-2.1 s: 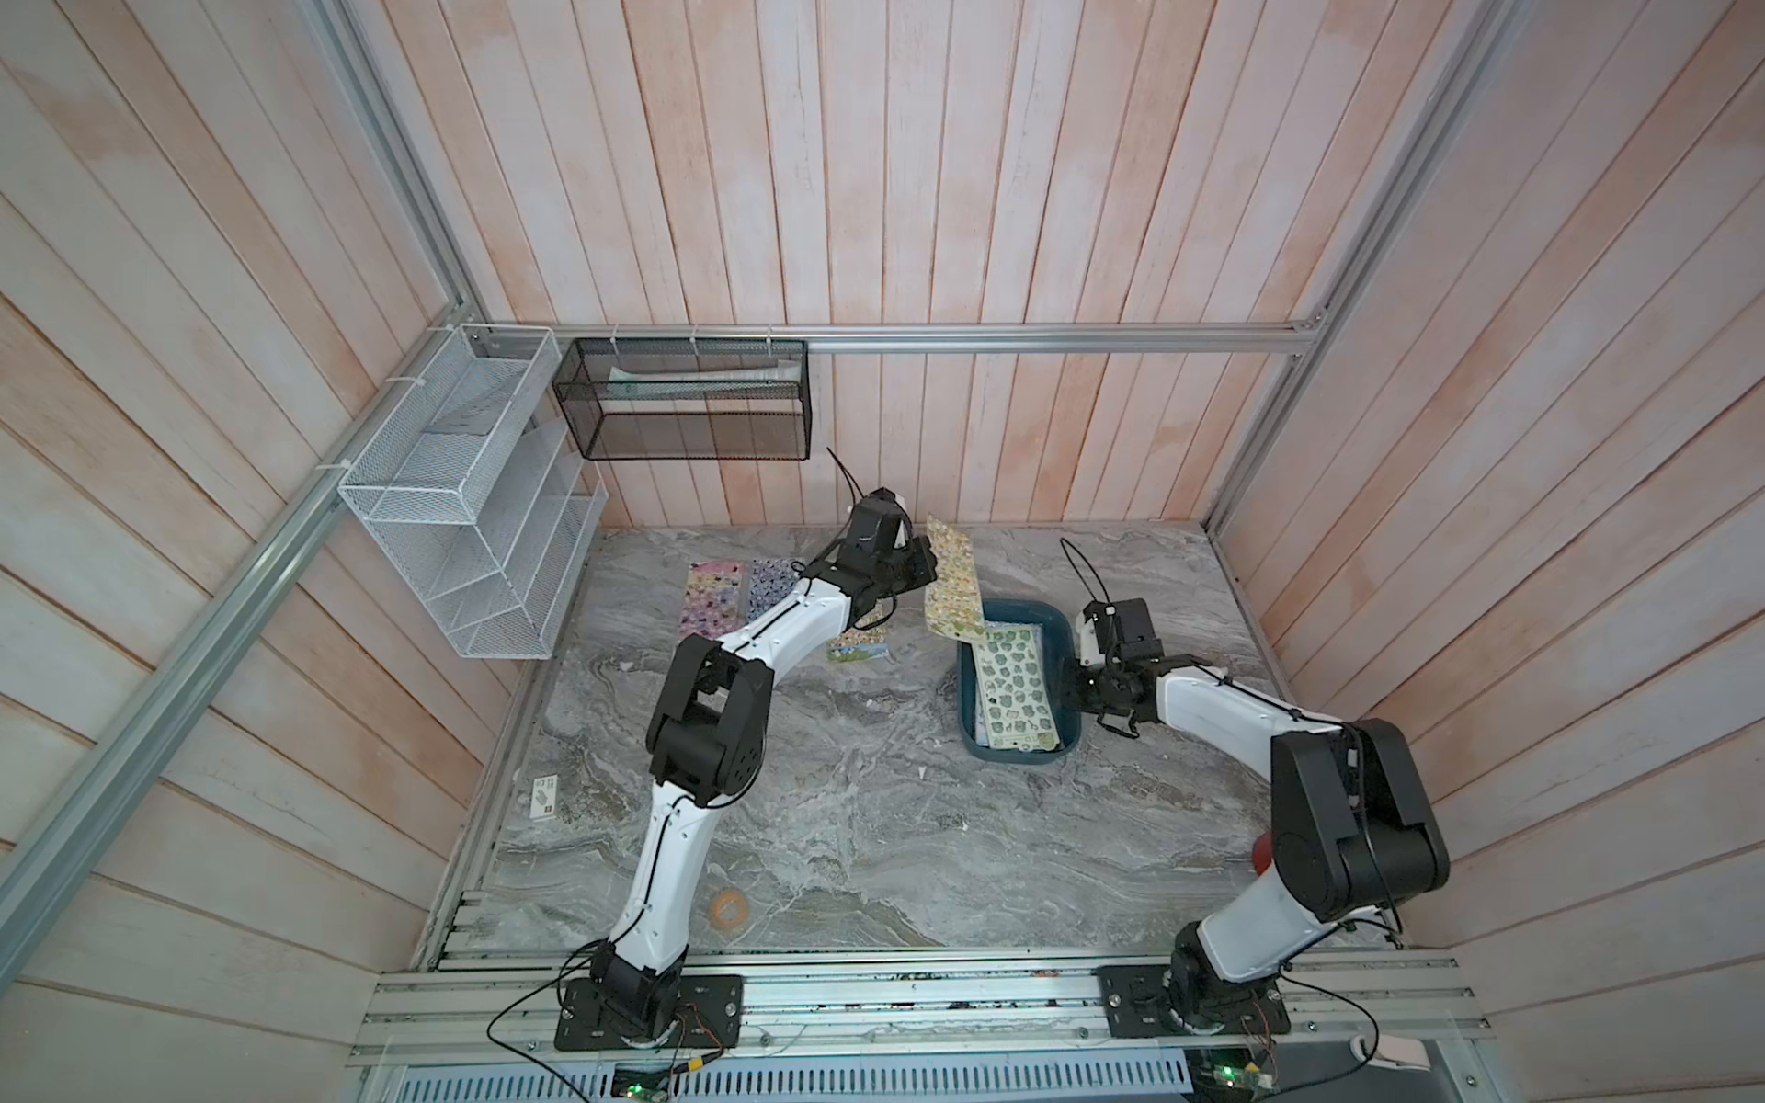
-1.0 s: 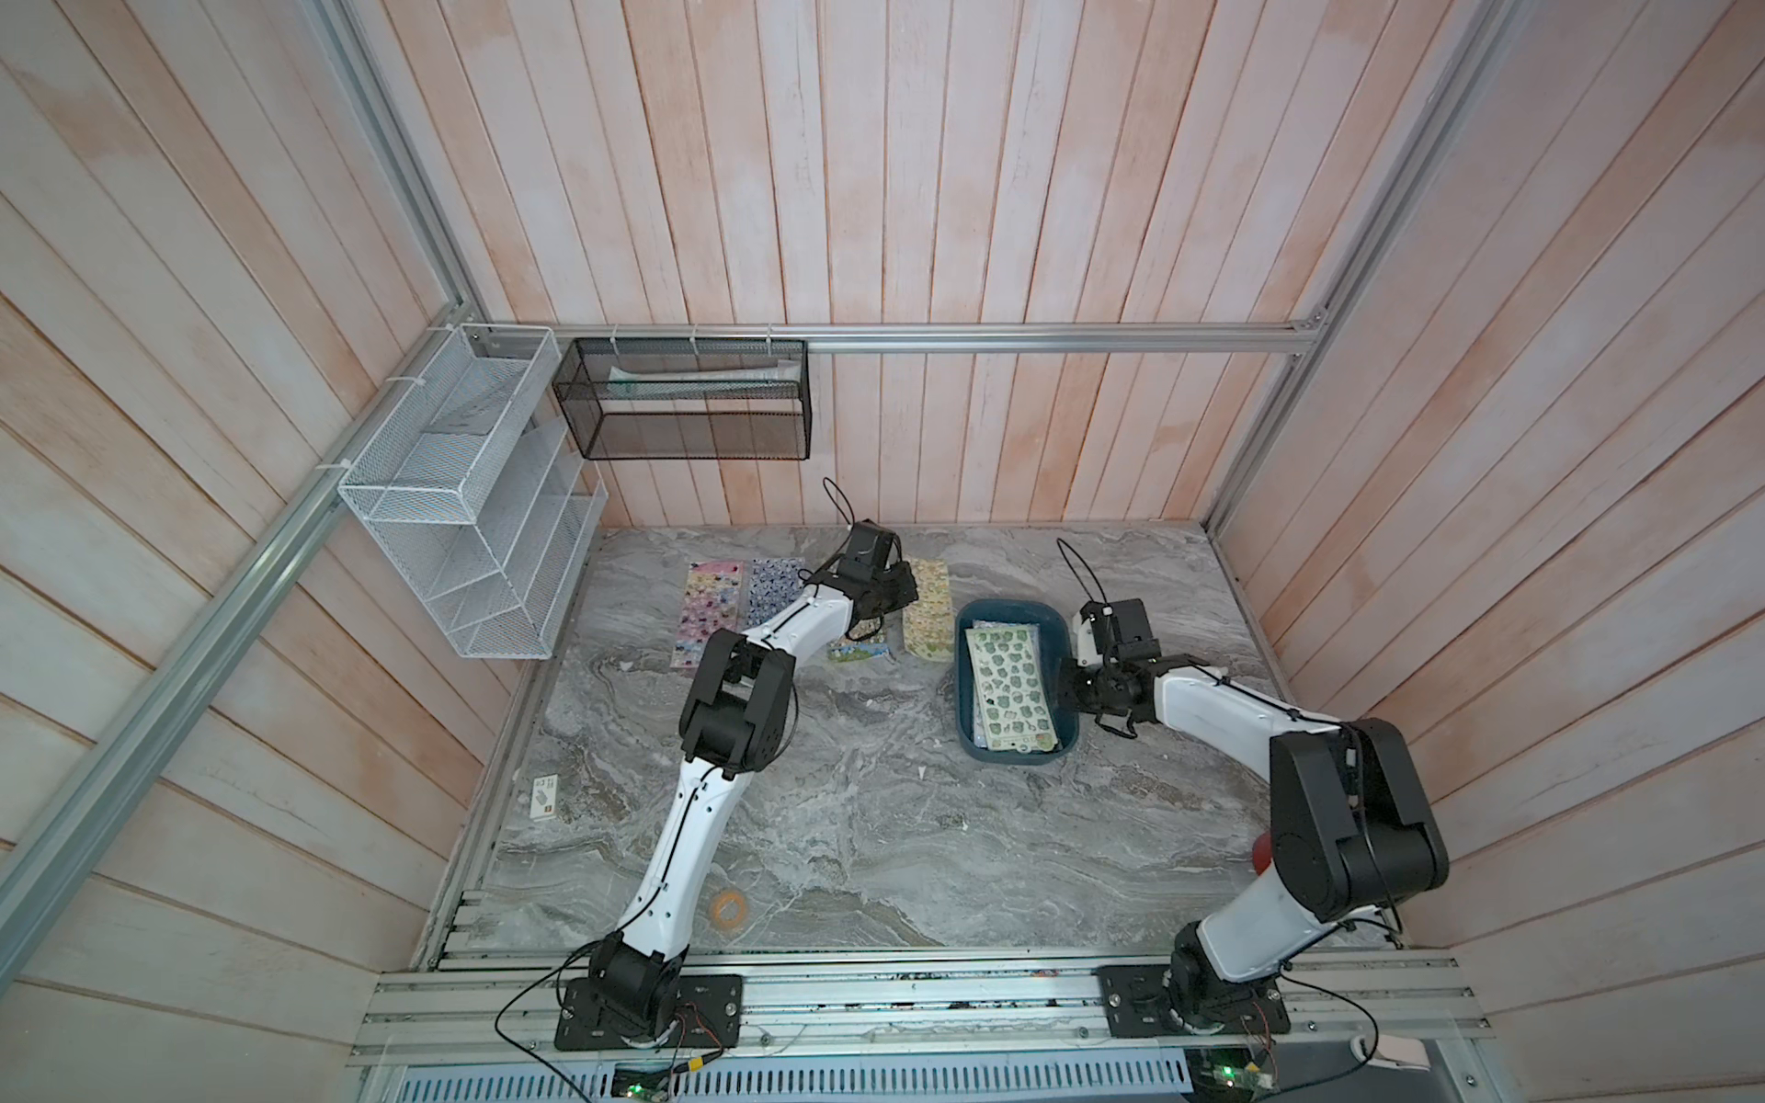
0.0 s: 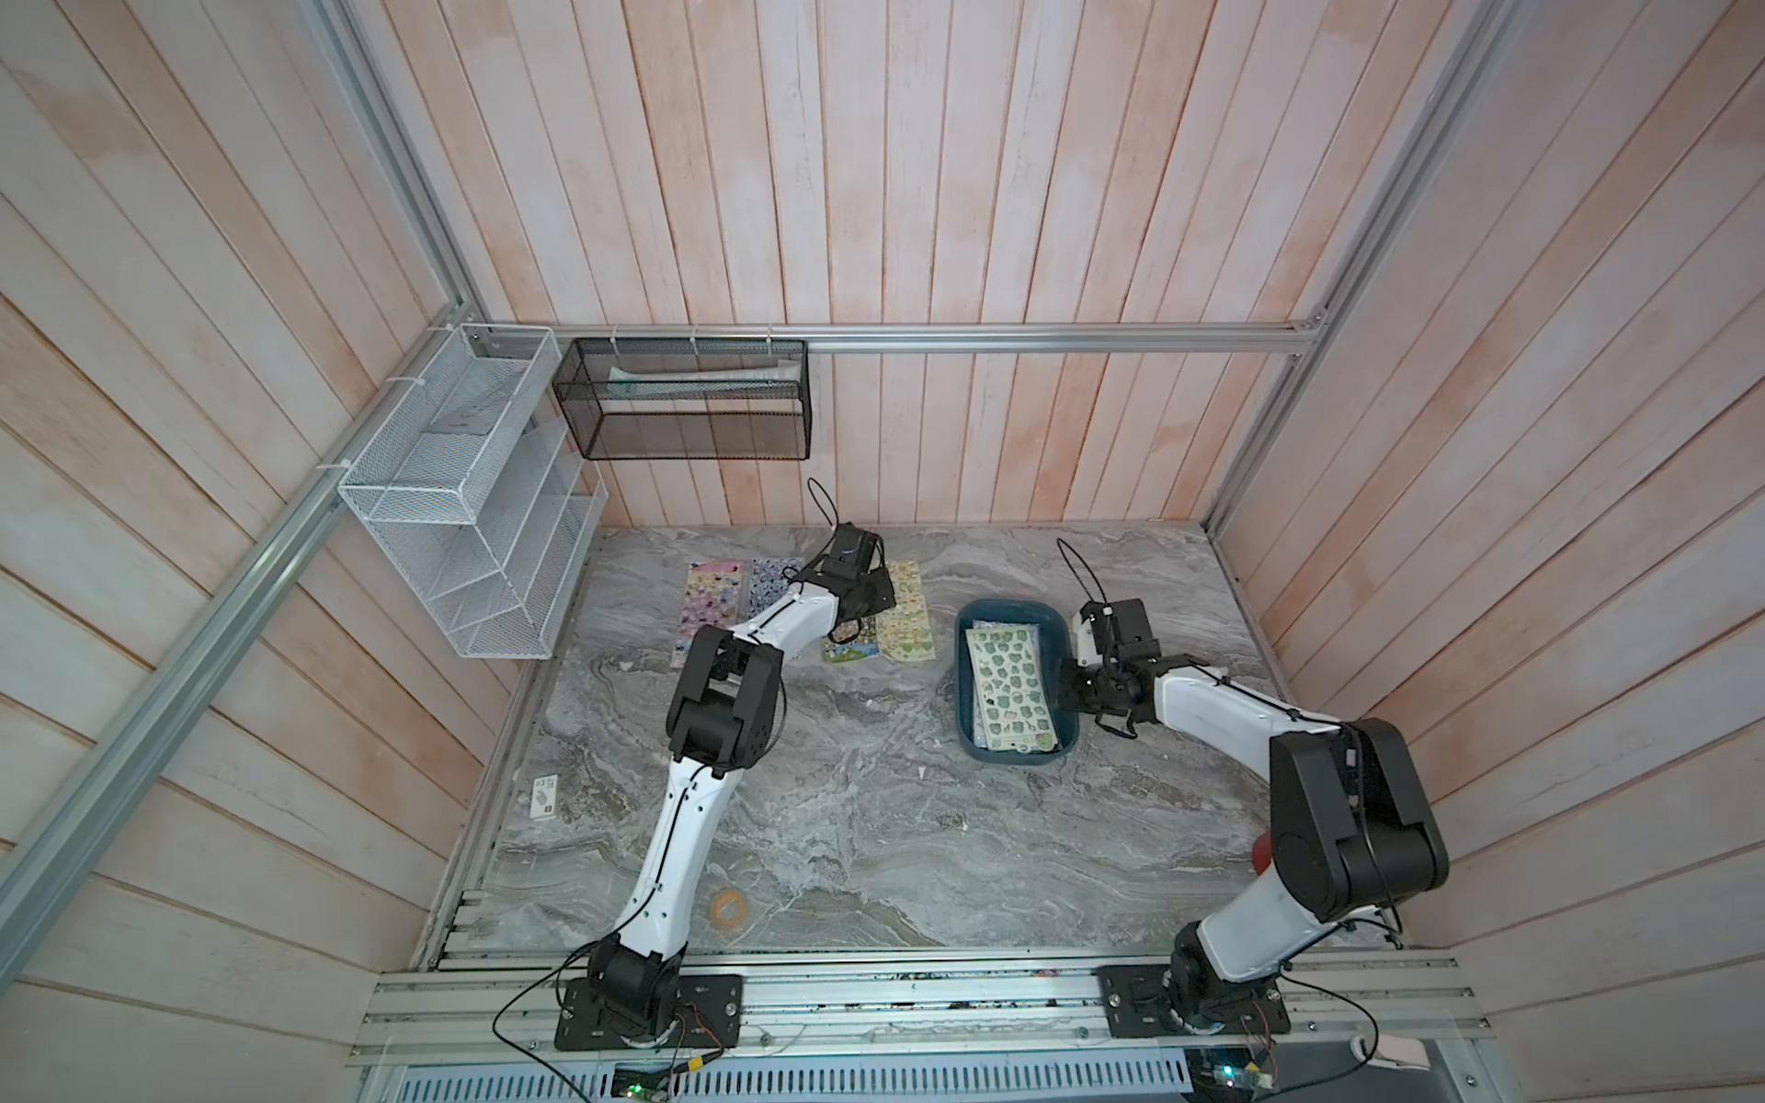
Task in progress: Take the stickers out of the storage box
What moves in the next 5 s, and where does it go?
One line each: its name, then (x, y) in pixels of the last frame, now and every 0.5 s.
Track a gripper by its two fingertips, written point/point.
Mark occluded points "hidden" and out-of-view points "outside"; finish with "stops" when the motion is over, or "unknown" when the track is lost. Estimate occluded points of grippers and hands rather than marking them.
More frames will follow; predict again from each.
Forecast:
teal storage box: (1018, 681) (1018, 681) (1018, 681) (1018, 681) (1018, 677) (975, 709) (924, 742) (885, 742) (870, 746) stops
green sticker sheet: (1012, 687) (1012, 687) (1012, 687) (1012, 687) (1012, 682) (971, 716) (922, 750) (885, 748) (868, 754) stops
robot's left gripper: (880, 594)/(880, 594) (873, 595)/(874, 595) (874, 596)/(883, 594) (871, 588)/(889, 584) (921, 552)/(945, 550) (876, 612)/(900, 611) (815, 721)/(840, 720) (788, 777)/(816, 773) (793, 759)/(820, 754) (801, 724)/(821, 720) (794, 732)/(811, 729)
robot's right gripper: (1058, 689)/(1060, 689) (1058, 689)/(1060, 690) (1058, 689)/(1060, 690) (1058, 689)/(1060, 690) (1058, 688)/(1061, 689) (1041, 696)/(1044, 697) (959, 738)/(962, 738) (923, 735)/(929, 735) (910, 737)/(923, 736) (904, 711)/(931, 708) (903, 708)/(932, 702)

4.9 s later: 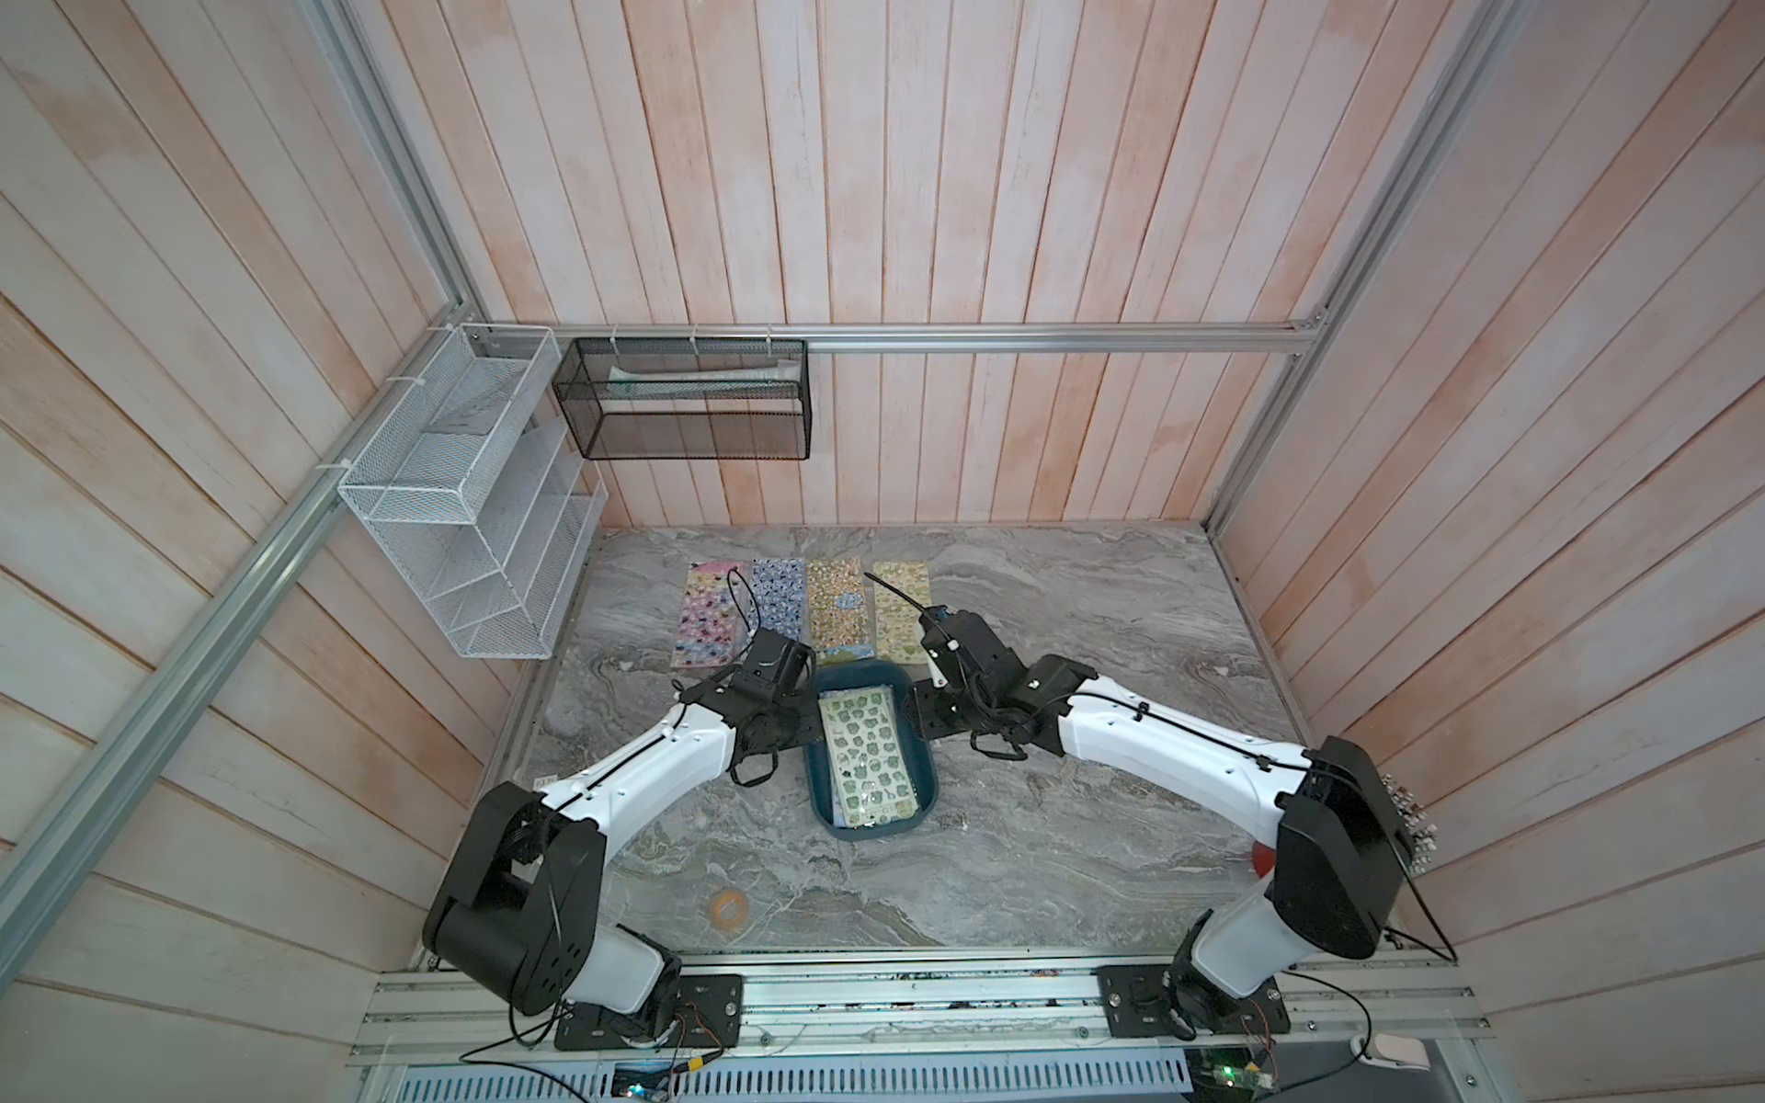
robot's right gripper: (905, 708)/(933, 702) (876, 717)/(899, 711) (868, 726)/(885, 721) (852, 734)/(876, 726) (850, 729)/(875, 720) (867, 717)/(884, 710) (856, 733)/(882, 722) (849, 730)/(870, 724) (858, 732)/(870, 730) (864, 727)/(870, 726) (877, 707)/(878, 707)

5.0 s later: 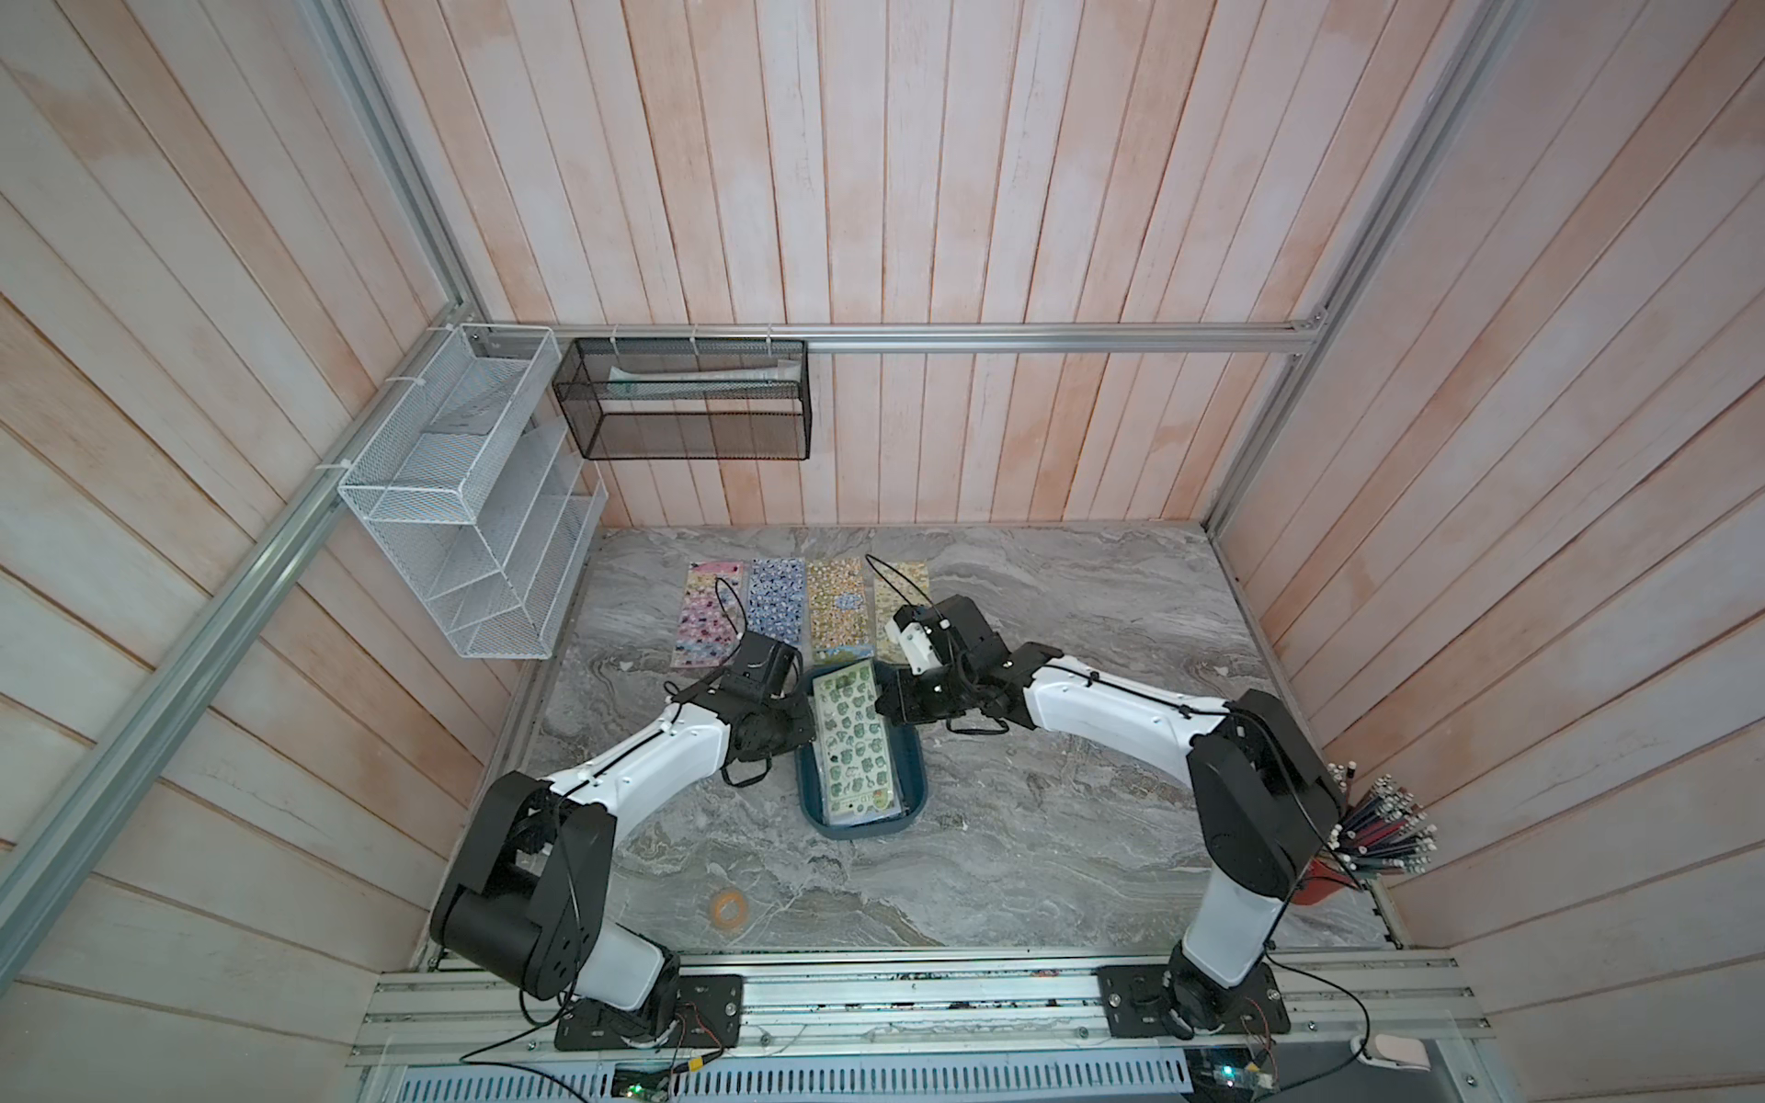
green sticker sheet: (852, 736) (927, 656) (984, 602) (991, 607) (989, 606) (971, 607) stops
robot's right gripper: (877, 707)/(878, 707) (947, 626)/(947, 626) (1009, 572)/(1009, 572) (1010, 585)/(1010, 585) (1006, 577)/(1006, 577) (988, 583)/(989, 583) (988, 592)/(988, 592) (1000, 580)/(1001, 580) (959, 560)/(971, 564) (858, 686)/(869, 683) (840, 724)/(854, 719)

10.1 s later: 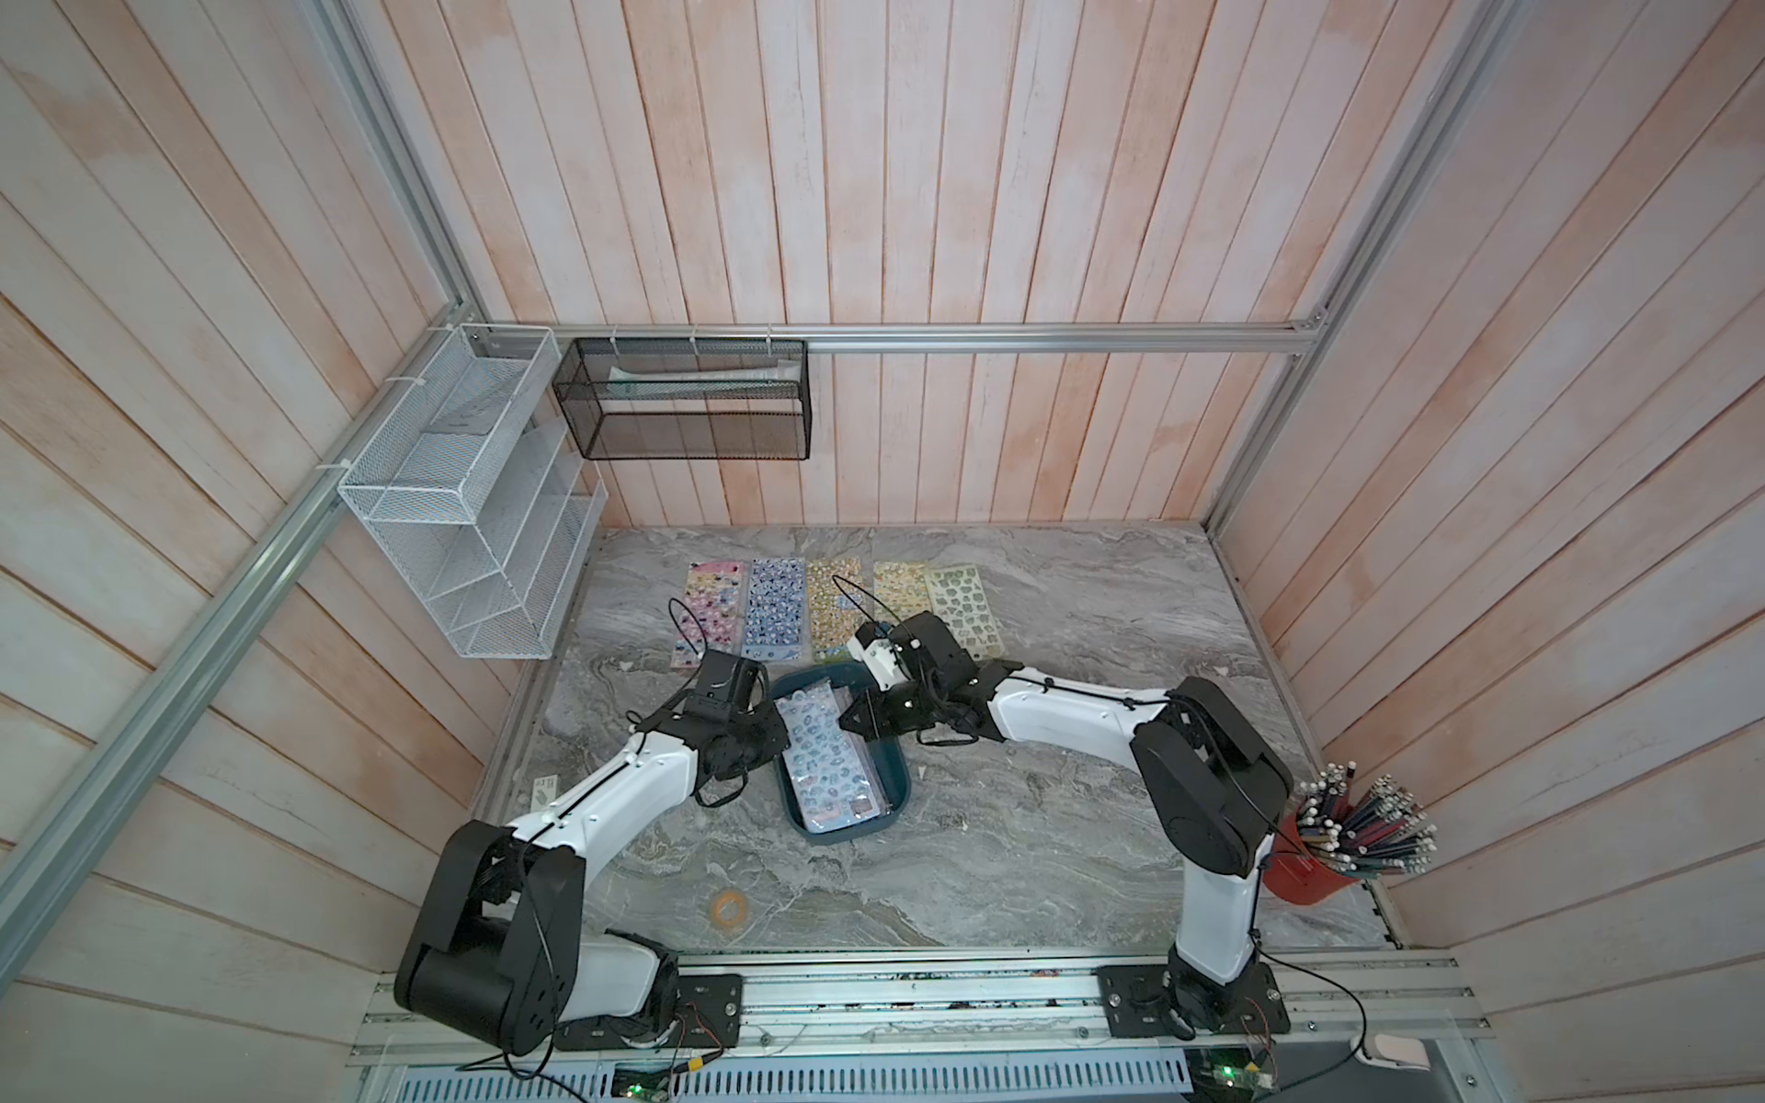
pale blue sticker sheet: (825, 756) (825, 749) (842, 718) (907, 618) (1037, 565) (1037, 596) (1030, 607) stops
robot's left gripper: (774, 741)/(778, 739) (774, 740)/(777, 739) (774, 740)/(777, 739) (774, 740)/(777, 739) (773, 740)/(776, 739) (776, 704)/(779, 702) (773, 699)/(777, 698) (772, 701)/(775, 700) (772, 707)/(775, 706) (769, 749)/(773, 747) (767, 758)/(771, 757)
robot's right gripper: (839, 724)/(843, 723) (821, 725)/(829, 723) (834, 719)/(834, 719) (926, 591)/(927, 591) (1051, 540)/(1052, 540) (1049, 568)/(1049, 568) (1047, 585)/(1048, 585) (1039, 586)/(1040, 586) (1042, 586)/(1055, 590) (945, 610)/(952, 609) (827, 711)/(836, 706)

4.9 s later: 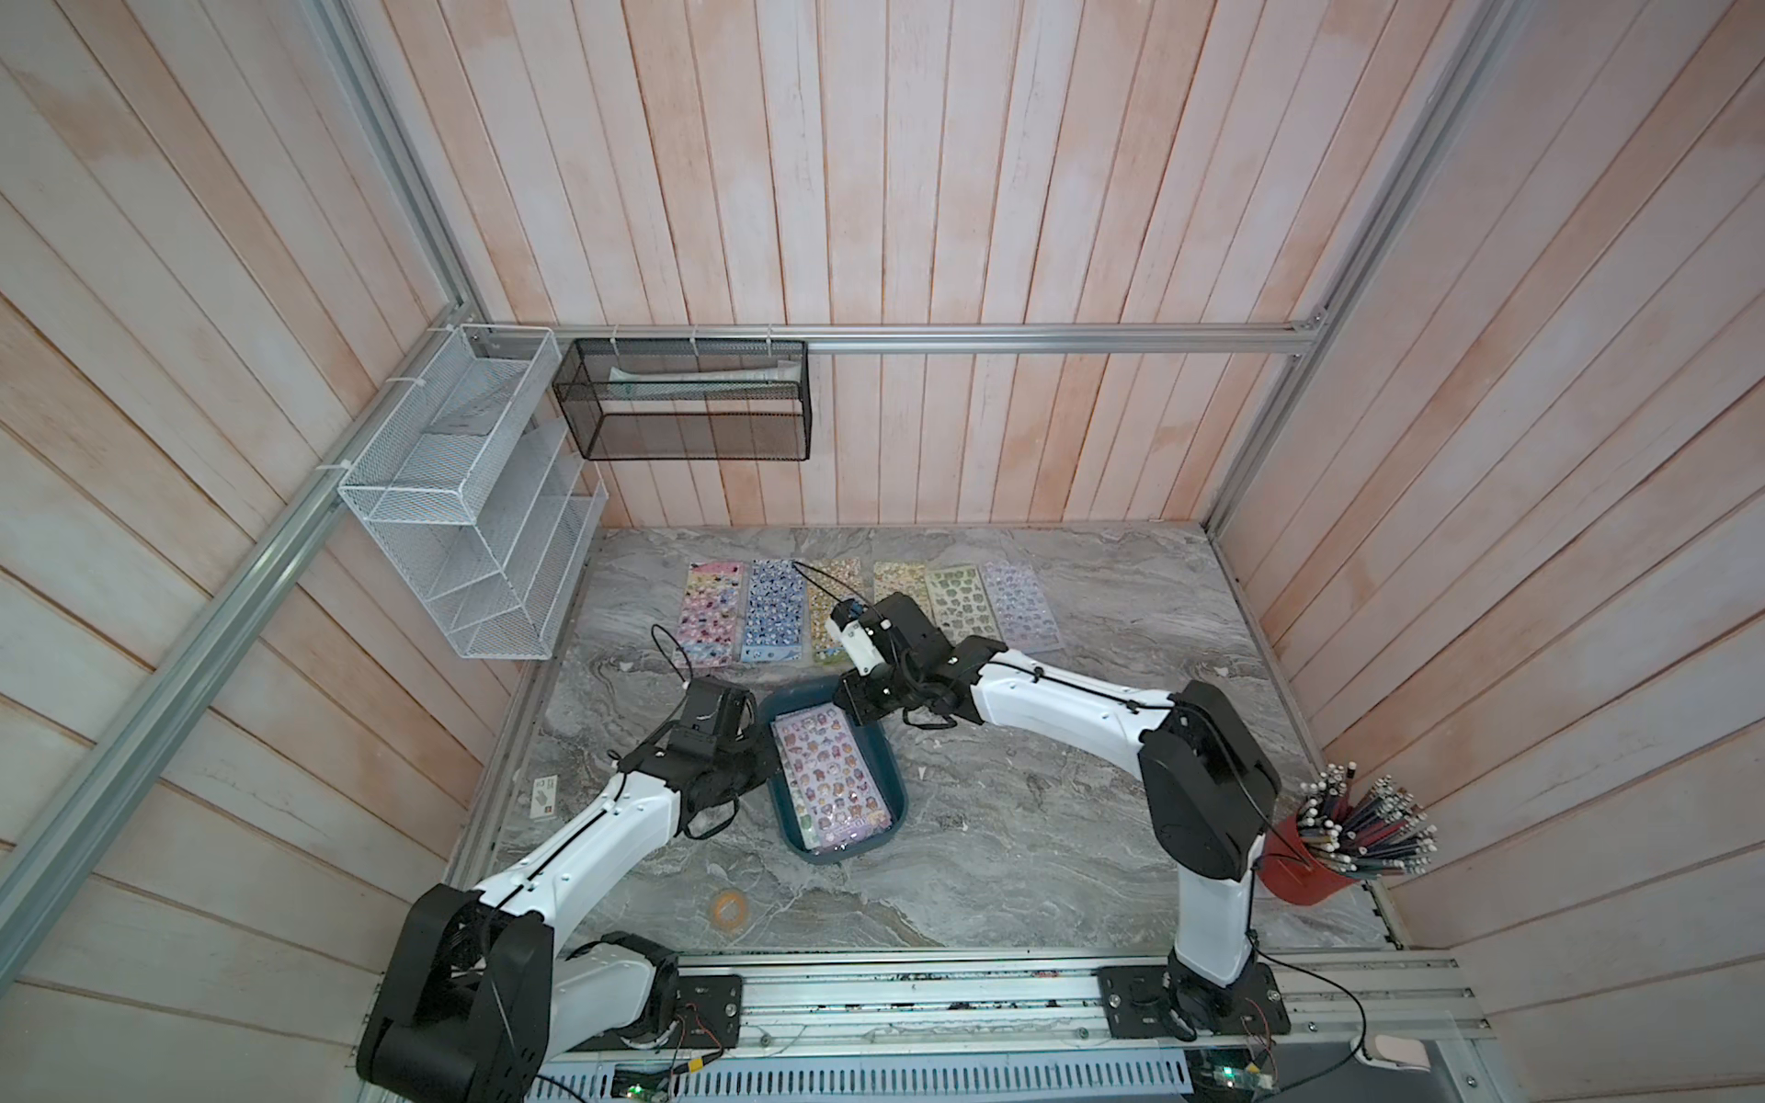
robot's right gripper: (833, 699)/(842, 694) (823, 728)/(839, 719) (808, 736)/(833, 721) (796, 744)/(832, 721) (800, 737)/(835, 714) (820, 756)/(850, 736) (805, 764)/(840, 740) (799, 764)/(839, 738) (805, 756)/(839, 738) (822, 744)/(843, 736) (832, 746)/(840, 743)

